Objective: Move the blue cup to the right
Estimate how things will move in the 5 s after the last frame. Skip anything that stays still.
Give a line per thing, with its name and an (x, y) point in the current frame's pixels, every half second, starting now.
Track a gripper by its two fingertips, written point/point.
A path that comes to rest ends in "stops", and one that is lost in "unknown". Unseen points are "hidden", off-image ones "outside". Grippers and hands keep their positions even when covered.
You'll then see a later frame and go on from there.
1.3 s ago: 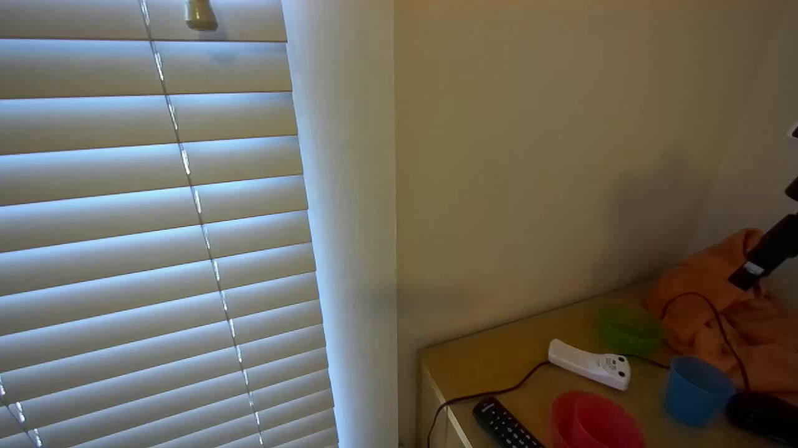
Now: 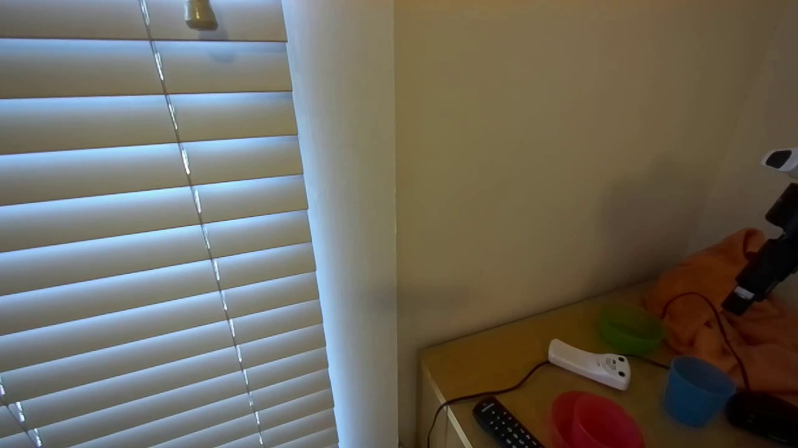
blue cup: (697, 391) (697, 391) (697, 391) (698, 391) (706, 392) (717, 385) (752, 372) (795, 373) hidden hidden hidden
black robot gripper: (728, 305)/(737, 312) (724, 333)/(748, 337) (719, 361)/(759, 362) (717, 383)/(765, 382) (723, 384)/(750, 383) (735, 377)/(747, 375) (749, 363)/(761, 361) outside outside outside outside

